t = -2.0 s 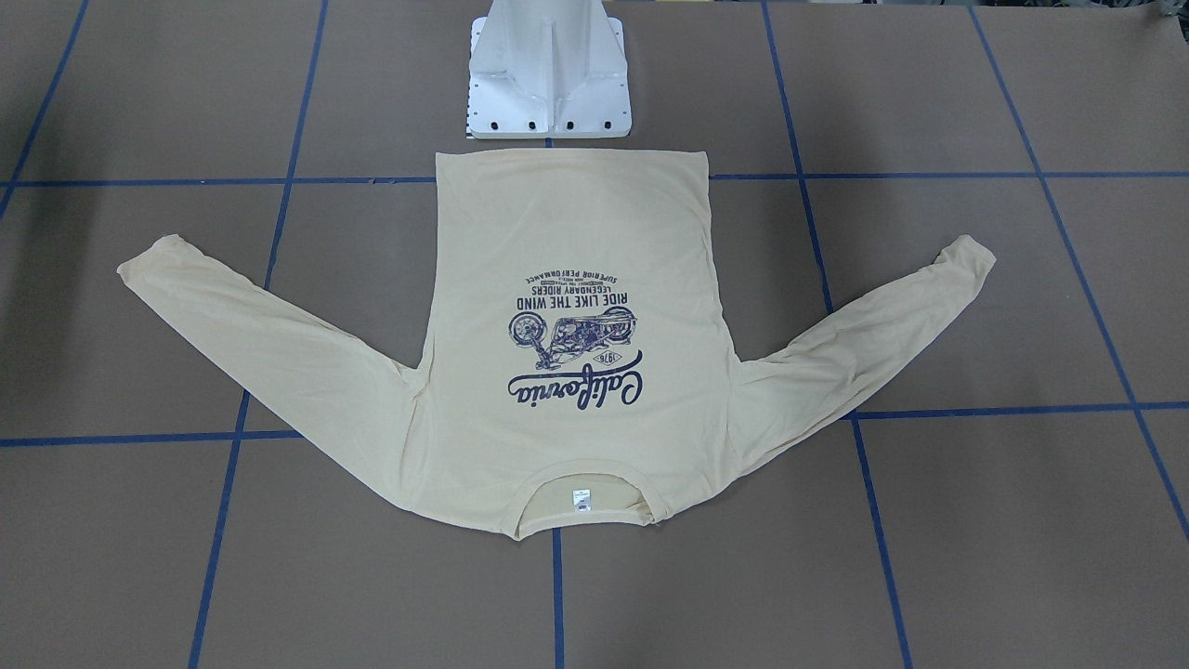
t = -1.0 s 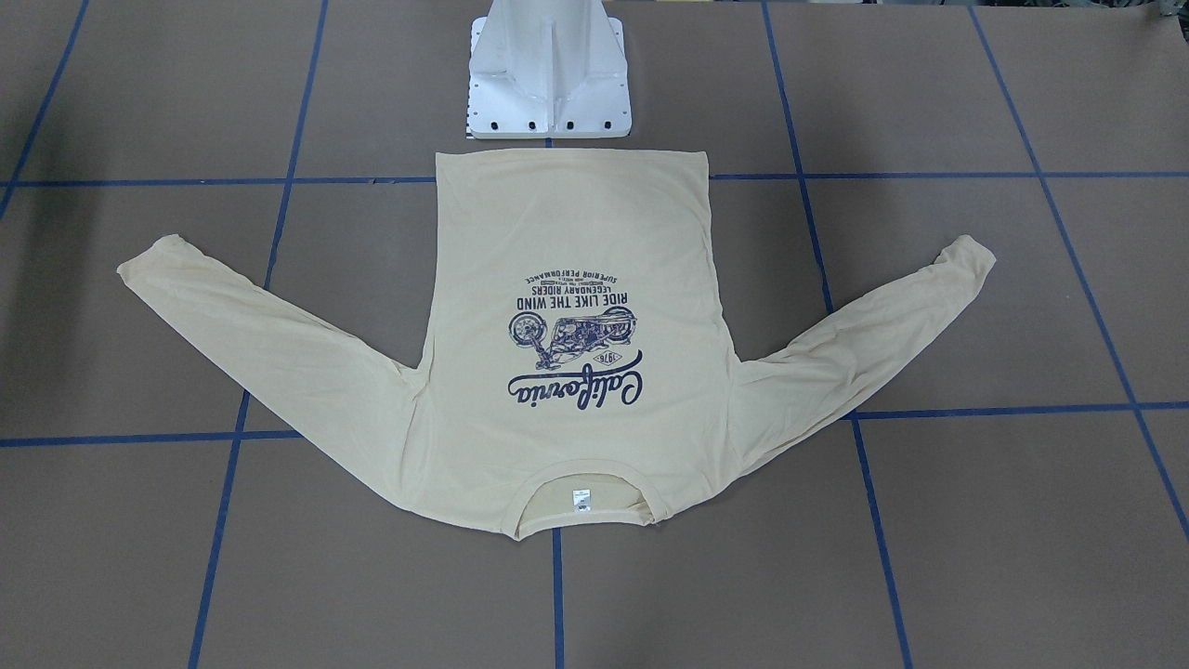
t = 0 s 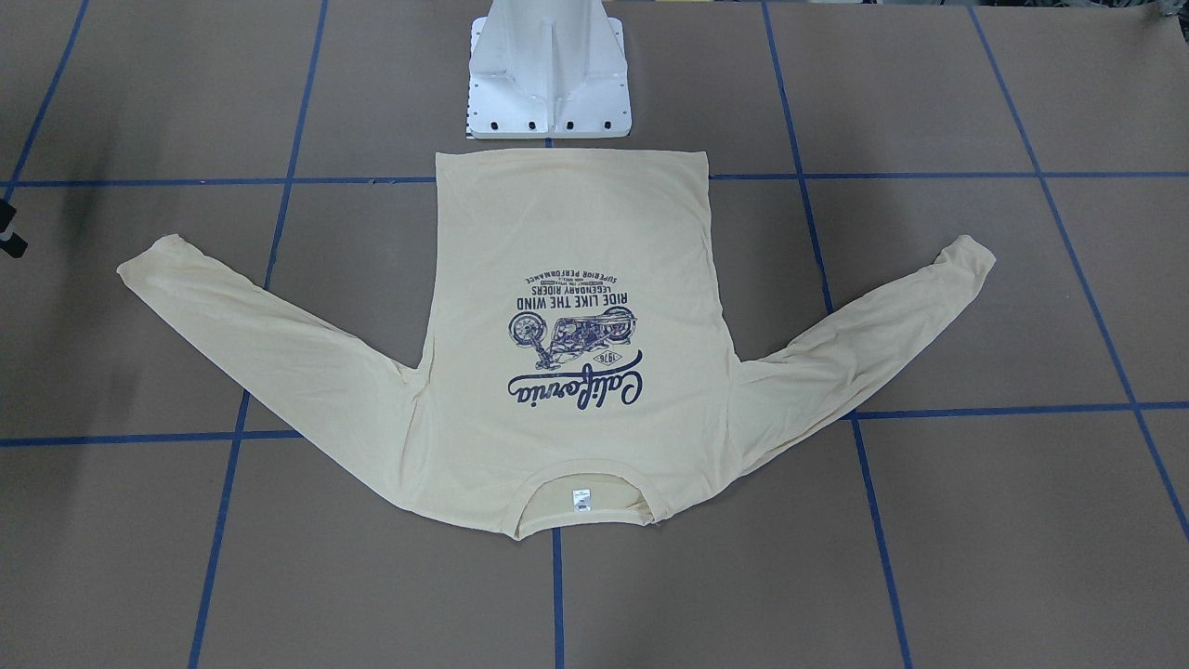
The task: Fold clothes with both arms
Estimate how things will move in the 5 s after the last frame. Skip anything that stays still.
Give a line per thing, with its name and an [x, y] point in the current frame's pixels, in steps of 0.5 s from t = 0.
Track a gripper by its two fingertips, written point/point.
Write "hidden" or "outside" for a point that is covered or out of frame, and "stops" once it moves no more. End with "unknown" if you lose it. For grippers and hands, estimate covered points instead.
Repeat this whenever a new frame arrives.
cream long-sleeve shirt: [565, 349] [565, 349] [565, 349] [565, 349] [565, 349] [565, 349] [565, 349] [569, 350] [578, 352] [587, 353] [600, 352]
robot's right gripper: [18, 253]/outside [105, 263]/[37, 262] [143, 265]/[89, 266] [132, 274]/[94, 277] [134, 274]/[108, 276] [139, 274]/[113, 275] [139, 274]/[117, 275] [142, 274]/[141, 274] [175, 290]/[175, 290] [257, 343]/[256, 343] [401, 374]/[400, 374]

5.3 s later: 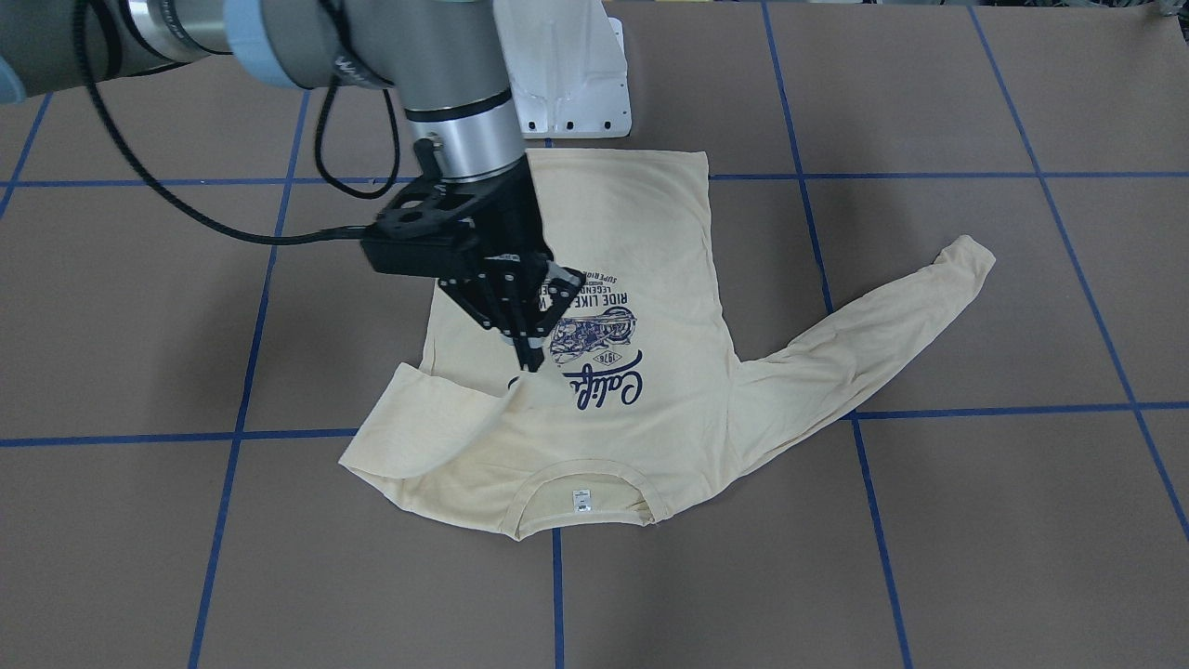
robot's left gripper: outside outside outside outside outside/[1158, 228] [1123, 281]/[1056, 241] [1059, 276]/[999, 241] [1024, 267]/[969, 234] [1011, 265]/[957, 234] [994, 263]/[949, 235] [982, 259]/[950, 238]
robot's right gripper: [525, 369]/[524, 369] [715, 360]/[714, 360] [804, 372]/[750, 364] [743, 417]/[652, 397] [489, 421]/[405, 414] [264, 381]/[175, 390] [122, 324]/[35, 341] [90, 305]/[6, 324] stops

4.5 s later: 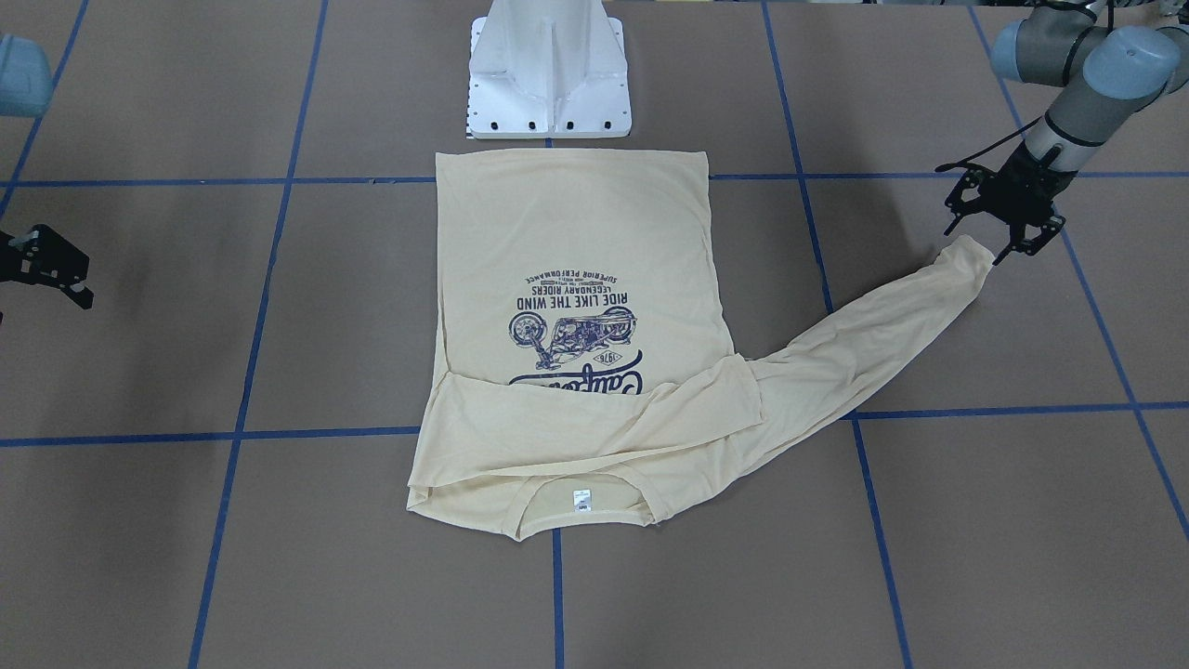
cream long-sleeve shirt: [621, 347] [621, 347] [621, 347] [620, 347] [617, 347] [602, 347] [591, 347] [584, 345] stops
robot's left gripper: [994, 263]/[949, 235] [981, 259]/[950, 239] [970, 253]/[962, 248] [954, 247]/[954, 247] [918, 272]/[917, 272] [809, 277]/[808, 276] [628, 296]/[627, 296] [488, 324]/[487, 324] [438, 345]/[392, 342] [482, 337]/[408, 322] [613, 305]/[546, 280]
robot's right gripper: [88, 304]/[5, 322] [87, 304]/[4, 322] [87, 304]/[4, 322] [87, 304]/[4, 322] [88, 304]/[4, 322] [89, 304]/[5, 323] [90, 305]/[6, 323] [91, 306]/[7, 323] [92, 308]/[8, 324] [95, 306]/[12, 322] [139, 284]/[59, 298]

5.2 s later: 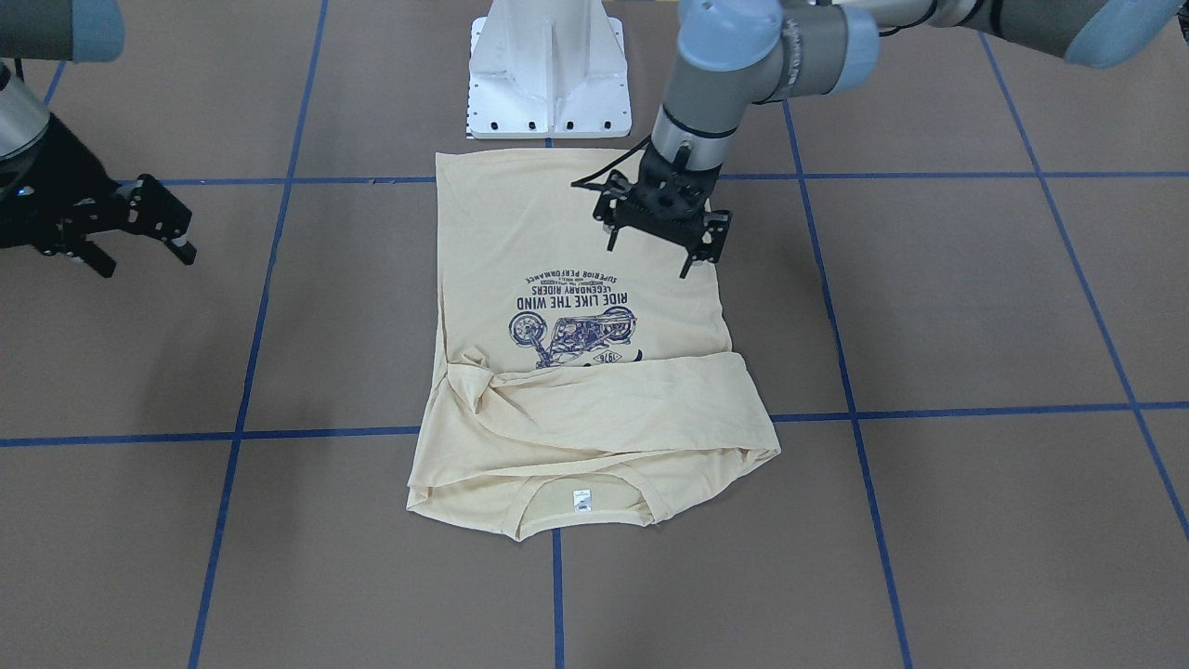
robot's left gripper: [670, 281]/[605, 256] [764, 230]/[700, 209] [774, 194]/[719, 176] [741, 170]/[700, 159] [721, 166]/[700, 160] [717, 168]/[702, 165] [714, 167]/[699, 164] [711, 165]/[696, 163] [707, 165]/[697, 163] [701, 161]/[700, 161] [695, 158]/[694, 158]
robot's right gripper: [186, 263]/[110, 275] [325, 207]/[259, 211] [385, 176]/[324, 176] [391, 175]/[329, 174] [391, 175]/[330, 174] [391, 175]/[331, 174] [392, 174]/[331, 174] [392, 174]/[332, 173] [394, 173]/[334, 171] [402, 167]/[342, 166] [428, 152]/[373, 149]

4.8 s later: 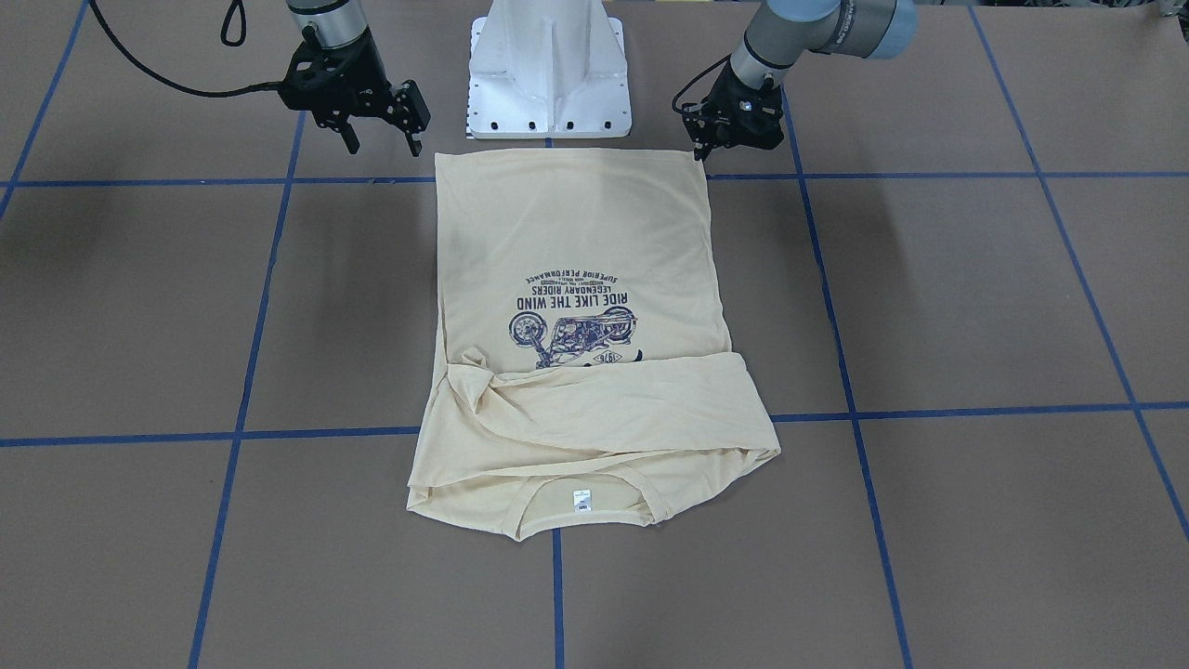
robot's left gripper: [699, 160]/[698, 160] [691, 156]/[690, 156] [689, 154]/[688, 154] [688, 153]/[688, 153] [687, 151]/[687, 151] [686, 149]/[685, 148] [684, 146]/[683, 146] stops
robot's right gripper: [416, 156]/[359, 153] [439, 156]/[397, 153] [434, 158]/[415, 157] [437, 157]/[418, 155] [448, 157]/[431, 156] [446, 162]/[432, 161] stops

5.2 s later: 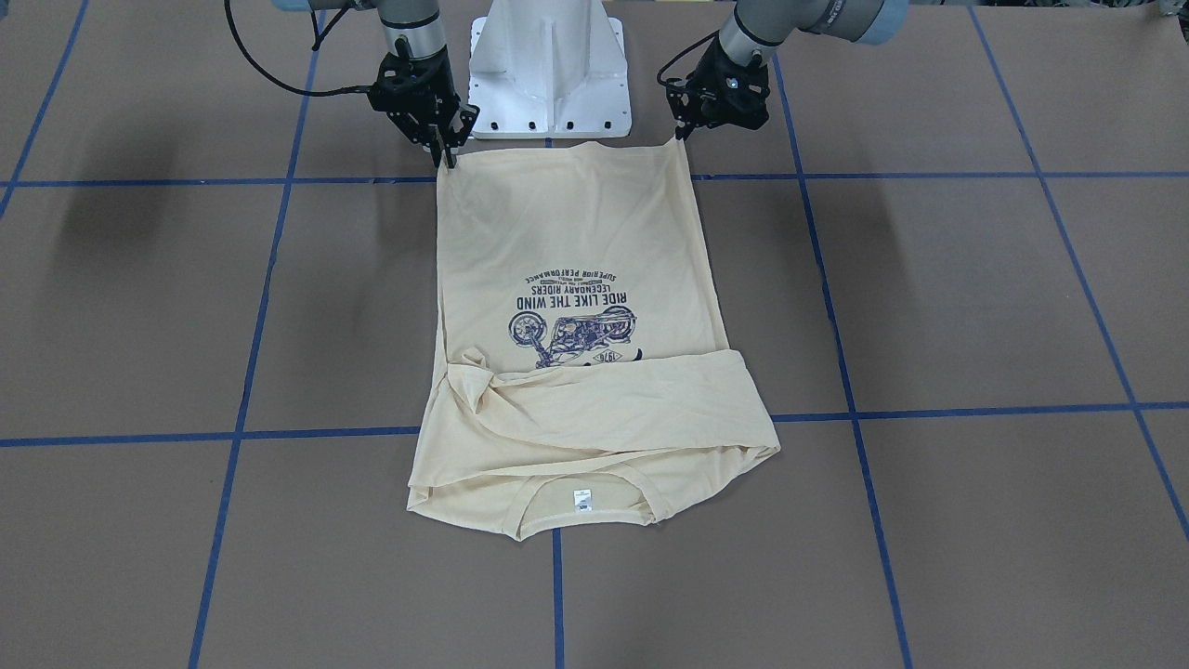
cream long-sleeve shirt: [580, 342] [578, 303] [576, 264] [576, 242] [581, 264] [586, 280] [588, 284] stops
robot's left gripper: [680, 139]/[680, 139] [679, 137]/[678, 137] [673, 101]/[673, 100] outside [674, 34]/[673, 34] [698, 152]/[697, 151] [715, 179]/[714, 179] [731, 256]/[730, 256] [740, 297]/[739, 297] [756, 306]/[755, 306] [777, 306]/[745, 299]
robot's right gripper: [453, 167]/[440, 167] [451, 169]/[448, 169] [437, 143]/[435, 143] [405, 24]/[403, 24] [439, 100]/[437, 99] [451, 230]/[448, 230] [474, 272]/[472, 272] [487, 347]/[485, 347] [472, 374]/[470, 373] [454, 384]/[452, 383] [464, 388]/[434, 382]

